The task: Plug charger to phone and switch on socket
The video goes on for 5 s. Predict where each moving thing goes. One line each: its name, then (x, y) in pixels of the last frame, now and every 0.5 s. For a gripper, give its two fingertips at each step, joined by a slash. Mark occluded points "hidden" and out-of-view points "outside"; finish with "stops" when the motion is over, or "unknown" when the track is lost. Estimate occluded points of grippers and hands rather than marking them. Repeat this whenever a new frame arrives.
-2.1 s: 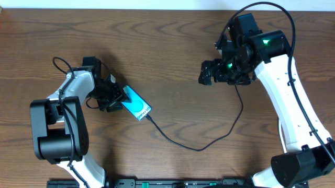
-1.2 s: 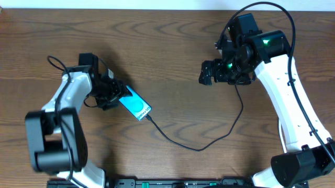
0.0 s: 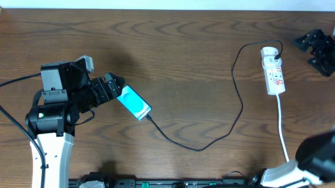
robot's right gripper: (294, 41)/(309, 59) (289, 47)/(307, 62) (276, 56)/(294, 68) (270, 55)/(287, 63) (266, 60)/(282, 68) (264, 59)/(280, 67) (262, 58)/(279, 67) (261, 58)/(278, 67) (262, 59)/(277, 67) (262, 62)/(278, 71) (263, 62)/(280, 72)

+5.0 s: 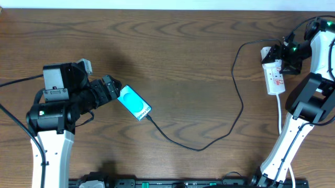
robot's left gripper: (99, 94)/(120, 84) (99, 94)/(120, 84) (99, 94)/(120, 84) (99, 94)/(120, 84) (99, 94)/(120, 84) (99, 94)/(120, 84) (99, 94)/(120, 84) (99, 95)/(120, 85) (98, 95)/(120, 84) (98, 93)/(120, 83) (91, 88)/(114, 79)
robot's right gripper: (263, 62)/(280, 72) (262, 61)/(279, 69) (262, 60)/(279, 68) (261, 59)/(278, 67) (261, 59)/(278, 67) (261, 59)/(277, 67) (260, 60)/(277, 68) (255, 63)/(271, 73) (256, 62)/(273, 73) (293, 42)/(323, 49) (307, 59)/outside

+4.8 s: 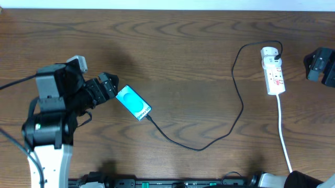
robot's left gripper: (96, 87)/(118, 78) (90, 88)/(113, 79) (90, 88)/(113, 79) (88, 110)/(112, 99) (84, 112)/(109, 107) (86, 106)/(109, 103) (87, 111)/(110, 106) stops
robot's right gripper: (307, 59)/outside (307, 59)/outside (307, 59)/outside (307, 59)/outside (307, 59)/outside (308, 59)/outside (308, 59)/outside (308, 59)/outside (308, 59)/outside (305, 50)/outside (278, 68)/(319, 68)

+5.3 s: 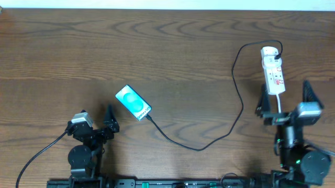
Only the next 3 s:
robot's right gripper: (264, 84)/(302, 81) (247, 105)/(276, 105) stops

